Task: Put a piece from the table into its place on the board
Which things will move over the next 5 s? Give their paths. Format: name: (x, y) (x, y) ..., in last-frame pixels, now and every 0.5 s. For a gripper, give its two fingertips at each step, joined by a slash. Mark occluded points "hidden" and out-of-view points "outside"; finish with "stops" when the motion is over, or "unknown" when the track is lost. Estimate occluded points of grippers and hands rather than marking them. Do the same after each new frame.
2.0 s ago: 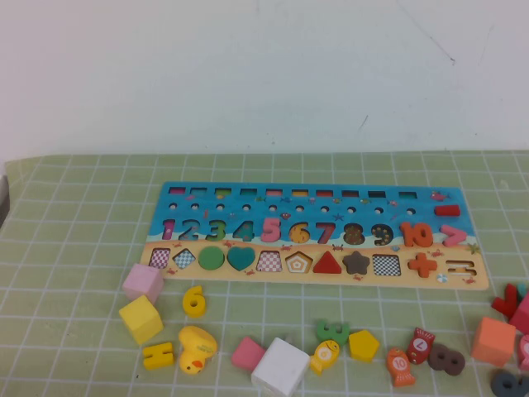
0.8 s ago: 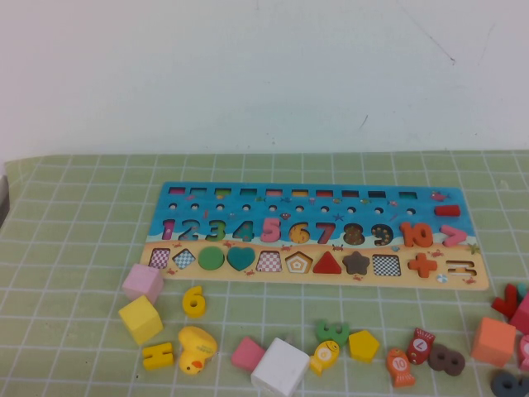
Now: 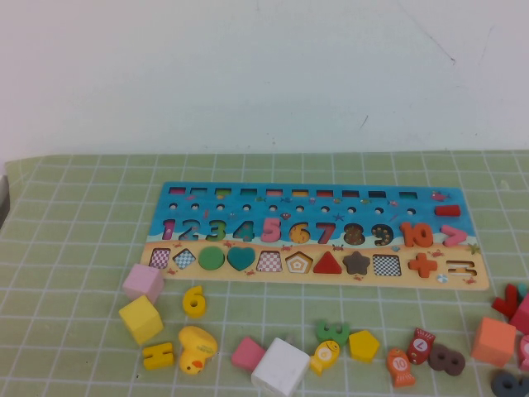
yellow number 6 piece: (194, 302) (194, 302) (194, 302) (194, 302) (194, 302) (194, 302) (194, 302) (194, 302) (194, 302) (191, 304) (267, 225)
robot's left gripper: outside outside outside outside (97, 245)/(97, 245) (170, 259)/(187, 262) (182, 283)/(208, 286) (184, 271)/(217, 272) (185, 284)/(217, 284) (188, 288)/(208, 290) (259, 210)/(279, 210)

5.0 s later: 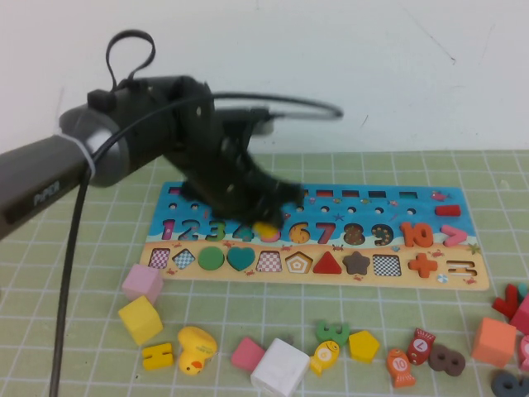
yellow number 6 piece: (267, 225) (298, 211) (296, 230) stops
robot's left gripper: (259, 210)/(279, 210) (295, 194)/(313, 192) (292, 211)/(310, 214) (296, 211)/(315, 213) (293, 213)/(312, 215) (293, 213)/(311, 215) (293, 216)/(312, 217) (292, 216)/(316, 217) (298, 197)/(324, 198) (272, 133)/(274, 134) outside

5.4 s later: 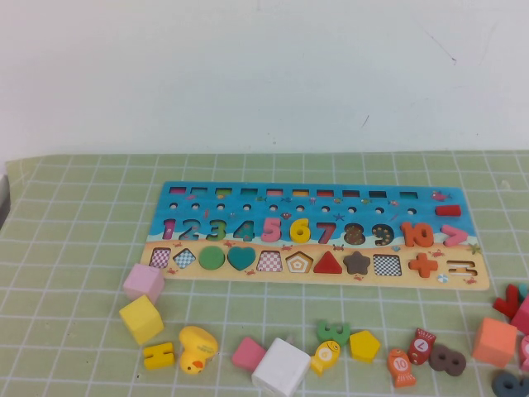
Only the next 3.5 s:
robot's left gripper: outside outside (7, 289)/(7, 289) outside outside outside outside outside

